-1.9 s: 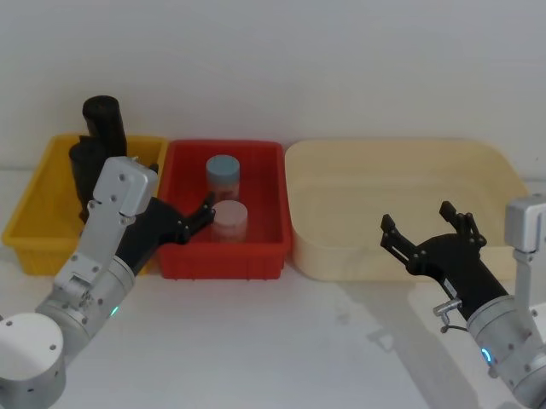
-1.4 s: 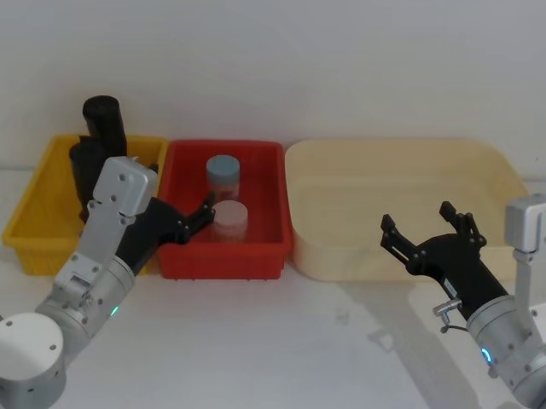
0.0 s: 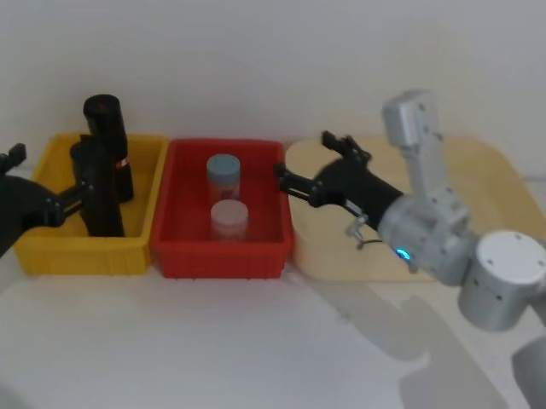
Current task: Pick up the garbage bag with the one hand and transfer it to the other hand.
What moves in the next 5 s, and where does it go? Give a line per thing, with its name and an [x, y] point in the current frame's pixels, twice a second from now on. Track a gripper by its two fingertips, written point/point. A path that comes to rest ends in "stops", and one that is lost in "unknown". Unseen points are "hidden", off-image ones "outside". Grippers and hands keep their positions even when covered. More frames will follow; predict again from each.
robot's left gripper: [26, 147]/[92, 173] [38, 147]/[97, 172] [52, 150]/[107, 172] [66, 152]/[117, 172] [75, 151]/[124, 171] [77, 151]/[127, 170] [78, 151]/[128, 170] [79, 151]/[128, 170] [81, 151]/[126, 169] [91, 155]/[116, 165] [93, 156]/[114, 164]
robot's right gripper: [273, 166]/[319, 137] [232, 165]/[274, 133] [221, 174]/[262, 142] [224, 182]/[263, 150] [222, 192]/[260, 160] [214, 203]/[251, 172] [209, 215]/[245, 185] [211, 224]/[246, 195] [214, 230]/[246, 203] [219, 226]/[242, 208] [219, 227]/[242, 208]

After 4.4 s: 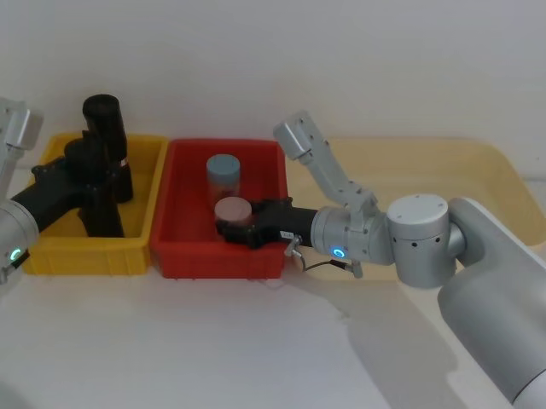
black garbage bag roll: [96, 187] [96, 180] [96, 172] [143, 112] [189, 52] [260, 67] [332, 82] [403, 97] [413, 103] [417, 105] [418, 105]
clear jar with pink lid: [233, 222] [234, 216] [235, 211] [288, 166] [340, 120] [385, 152] [431, 184] [476, 216] stops
robot's left gripper: [90, 154]/[118, 165] [92, 156]/[114, 164] [95, 132]/[117, 141] [117, 50]/[141, 62] [193, 10]/[214, 23] [286, 11]/[305, 24] [378, 39]/[394, 50] [414, 56]/[430, 67] [425, 62]/[442, 73] stops
robot's right gripper: [219, 226]/[242, 207] [219, 227]/[242, 208] [221, 214]/[245, 194] [254, 156]/[281, 135] [323, 118]/[355, 99] [397, 122]/[433, 106] [460, 160]/[502, 147] [473, 181]/[532, 165] [443, 168]/[500, 147] [394, 139]/[448, 113] [374, 113]/[428, 87]

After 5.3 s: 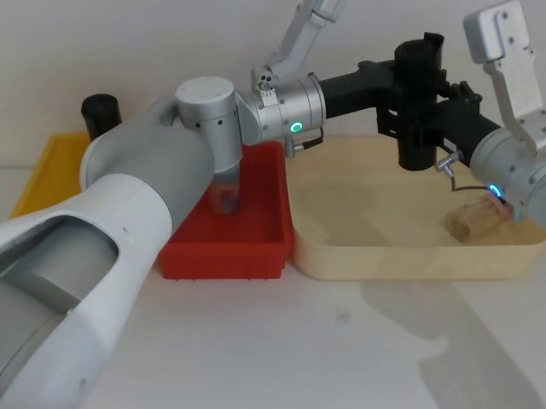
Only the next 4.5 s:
black garbage bag roll: [418, 105] [418, 105] [418, 105] [418, 105] [418, 105] [420, 104] [425, 104] [428, 121] [421, 168] [421, 168]
robot's left gripper: [430, 65]/[446, 76] [430, 65]/[446, 76] [430, 65]/[446, 76] [430, 65]/[446, 76] [430, 65]/[446, 76] [427, 63]/[450, 78] [420, 59]/[457, 83] stops
robot's right gripper: [379, 110]/[435, 84] [386, 113]/[442, 87] [383, 125]/[437, 100] [385, 124]/[429, 104] [391, 121]/[421, 108] [392, 122]/[421, 109] [402, 120]/[431, 109] [402, 126]/[433, 115] [393, 132]/[441, 116] [393, 133]/[440, 117]

